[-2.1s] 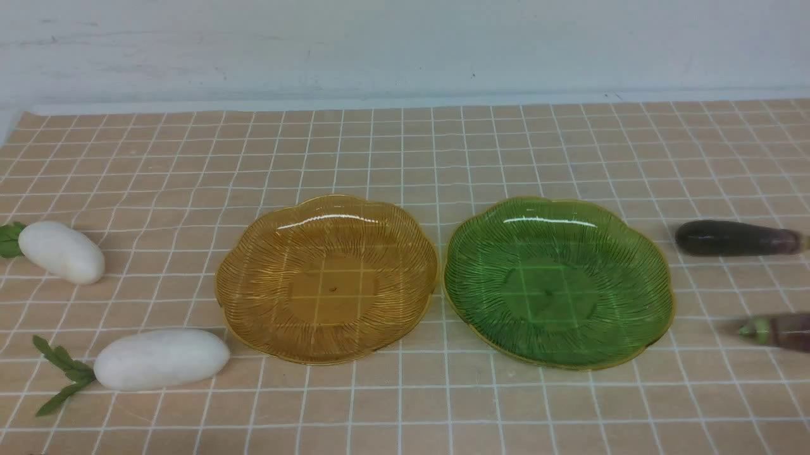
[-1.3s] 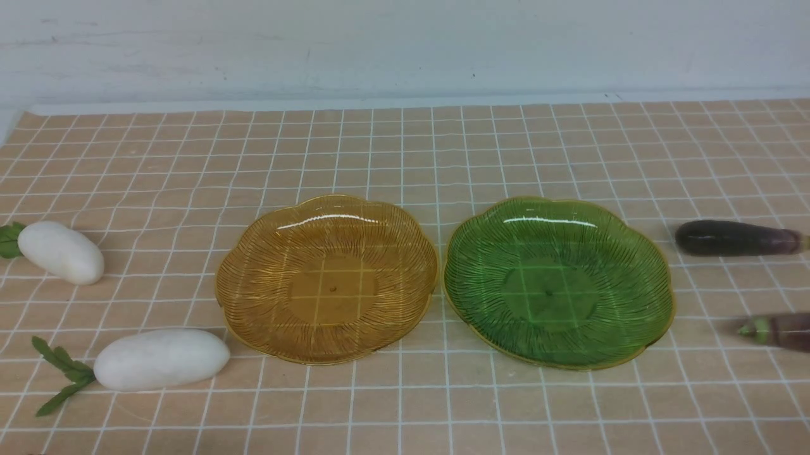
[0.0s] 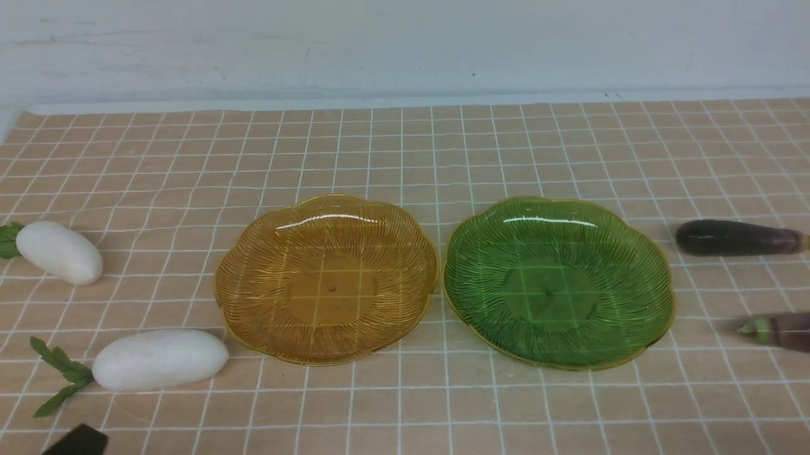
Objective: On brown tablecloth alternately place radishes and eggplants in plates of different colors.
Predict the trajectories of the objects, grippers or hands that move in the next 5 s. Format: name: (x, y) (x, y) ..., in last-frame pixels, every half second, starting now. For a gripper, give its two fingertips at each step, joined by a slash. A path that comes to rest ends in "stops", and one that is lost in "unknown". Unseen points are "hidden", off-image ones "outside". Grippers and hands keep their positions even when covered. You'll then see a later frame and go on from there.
slender white radish with green leaves: (57, 250) (57, 250) (57, 250) (56, 251) (55, 251) (91, 220) (241, 213) (320, 245) (325, 267) stops
plump white radish with green leaves: (152, 361) (152, 361) (152, 361) (152, 361) (152, 361) (152, 361) (152, 361) (152, 361) (152, 361) (140, 376) (125, 377)
robot's left gripper: (64, 385)/(64, 385) (25, 308)/(73, 296) (29, 232)/(96, 208) (38, 267)/(96, 245) (57, 267)/(93, 259) (244, 219)/(277, 222) (303, 248)/(347, 262) (302, 218)/(324, 227) (146, 349)/(150, 350) (158, 329)/(205, 356) (142, 365)/(171, 384)

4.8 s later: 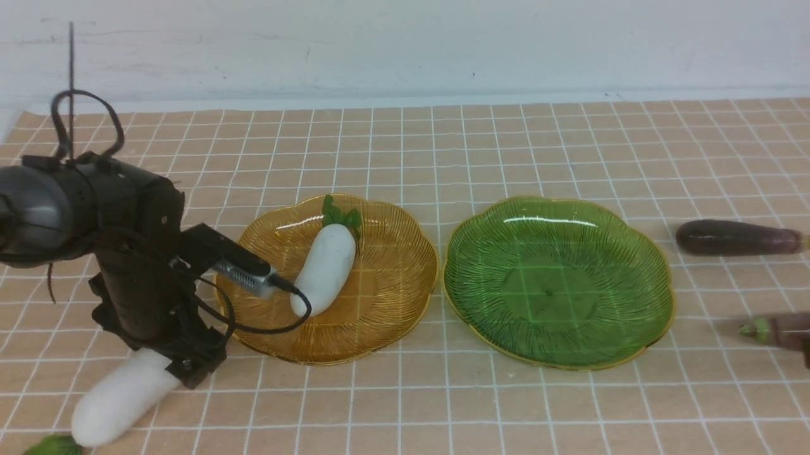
plump white radish with green leaves: (123, 398) (129, 346) (276, 265) (253, 270) stops
purple eggplant with green stem: (795, 332) (795, 332) (795, 332) (795, 332) (795, 332) (799, 337) (748, 319) (607, 254) (562, 263) (558, 270) (561, 270)
robot's left gripper: (154, 366)/(189, 391) (267, 223)/(300, 232) (276, 201)/(327, 213) (265, 212)/(265, 212) (263, 219)/(263, 219) stops
robot's right gripper: outside outside outside (808, 309)/outside outside (798, 274)/outside (571, 269)/(611, 264) (738, 204)/(741, 205) (720, 226)/(758, 265) (716, 227)/(742, 251) (591, 221)/(623, 218)

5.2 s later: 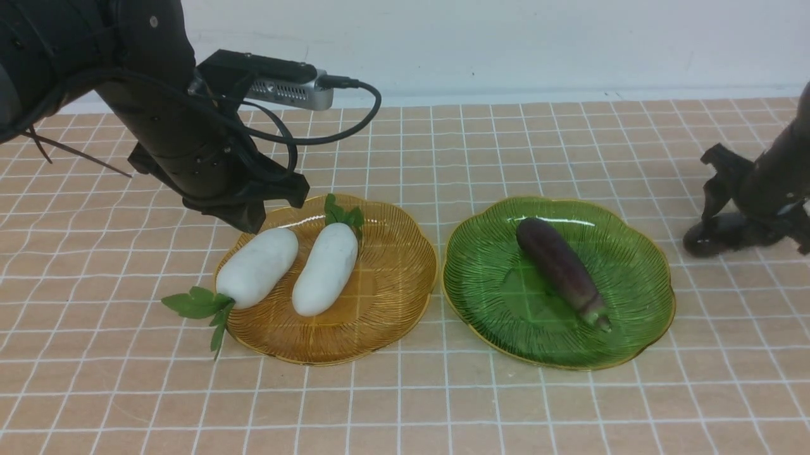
purple eggplant with green stem: (562, 270) (559, 272) (548, 275) (530, 281) (539, 277) stops
dark purple eggplant: (742, 231) (644, 172) (611, 264) stops
robot's left gripper: (265, 220)/(265, 221) (263, 220)/(267, 221) (263, 219)/(267, 220) (266, 212)/(271, 213) (241, 206)/(246, 208) (61, 232)/(67, 234) (83, 433)/(88, 434) (84, 401)/(89, 403) outside outside outside
robot's right gripper: (593, 247)/(629, 236) (748, 362)/(772, 355) (771, 330)/(771, 330) (777, 344)/(777, 344) outside outside stops

